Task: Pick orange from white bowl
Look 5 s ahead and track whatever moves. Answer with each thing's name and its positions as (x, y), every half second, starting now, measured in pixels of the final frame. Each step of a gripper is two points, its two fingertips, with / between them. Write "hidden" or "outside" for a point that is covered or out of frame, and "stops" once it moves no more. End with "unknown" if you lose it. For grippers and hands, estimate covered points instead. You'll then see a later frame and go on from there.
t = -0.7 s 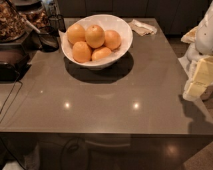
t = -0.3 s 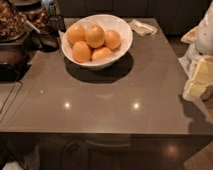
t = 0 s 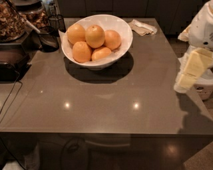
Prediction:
robot gripper with yellow fingers: (179, 90)/(179, 38) (161, 69)/(169, 26) (147, 58)/(157, 20) (134, 52)/(144, 17) (122, 45)/(130, 14) (117, 43)/(126, 13) (106, 37)/(114, 11) (99, 34)/(107, 11) (99, 35)/(107, 12) (95, 34)/(103, 14) (93, 35)/(100, 17)

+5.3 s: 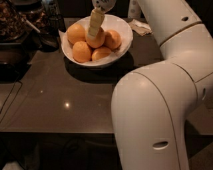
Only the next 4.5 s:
round orange: (96, 37) (96, 37) (96, 37) (95, 37) (95, 37) (96, 35) (97, 31) (102, 26) (106, 21) (105, 20)
robot gripper with yellow fingers: (91, 37)/(99, 19) (90, 40)/(97, 22) (89, 42)/(97, 24) (90, 45)/(98, 27) (91, 46)/(98, 29) (91, 44)/(99, 29) (93, 40)/(101, 25) (97, 37)/(105, 22) (101, 35)/(109, 20) (100, 36)/(108, 20)

